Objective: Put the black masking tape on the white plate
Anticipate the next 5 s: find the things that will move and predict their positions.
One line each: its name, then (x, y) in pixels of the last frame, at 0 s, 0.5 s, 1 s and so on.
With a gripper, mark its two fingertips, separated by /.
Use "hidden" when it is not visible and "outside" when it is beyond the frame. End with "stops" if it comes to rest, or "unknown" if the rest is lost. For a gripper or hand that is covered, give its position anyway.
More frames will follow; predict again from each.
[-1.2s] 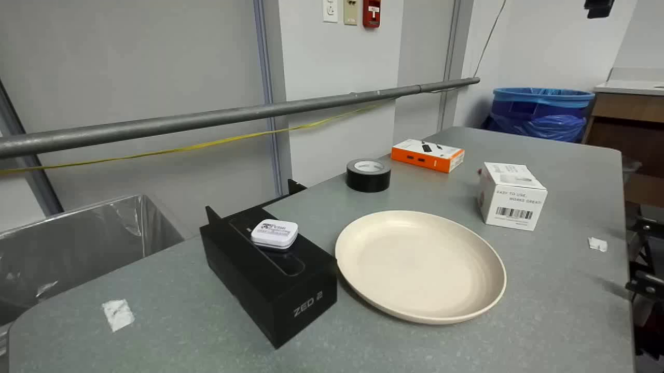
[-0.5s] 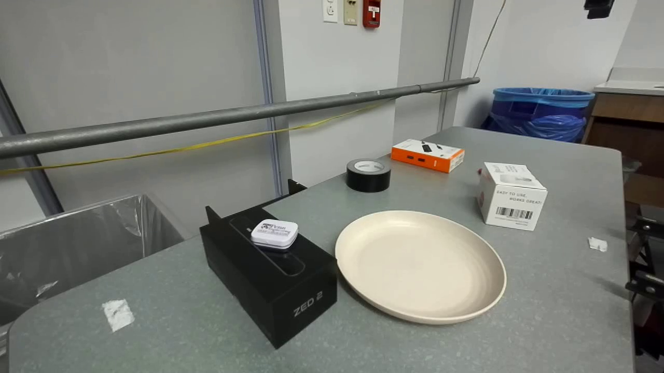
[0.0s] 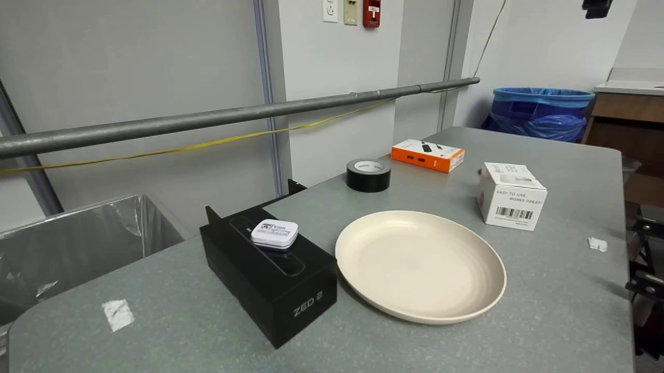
gripper: (596, 15)/(594, 7) (515, 49)/(502, 47) (477, 72)/(458, 72) (474, 75)/(454, 78) (441, 98)/(416, 101) (421, 117)/(394, 121) (419, 119)/(392, 122) (397, 148)/(370, 153) (374, 169)/(348, 177) (360, 175)/(341, 182) (348, 172)/(341, 174)

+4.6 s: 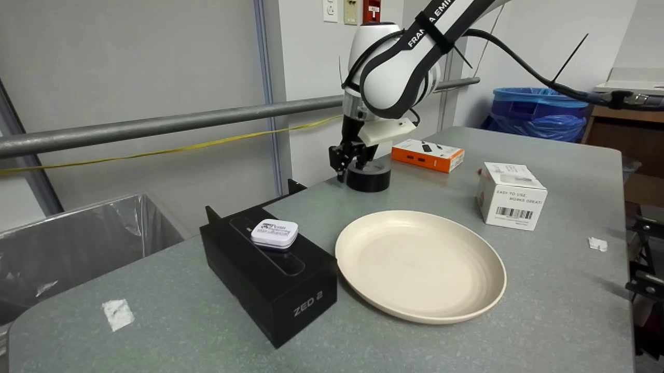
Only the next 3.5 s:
black masking tape roll: (368, 175) (358, 171) (384, 192) (419, 220) (454, 248) (450, 254) (440, 256) (433, 258)
gripper: (357, 175)/(341, 181) (347, 170)/(340, 172) (343, 164)/(336, 166) (382, 194)/(377, 200) (461, 261)/(464, 273) (444, 272)/(447, 287) (416, 249)/(416, 281) (410, 237)/(407, 286)

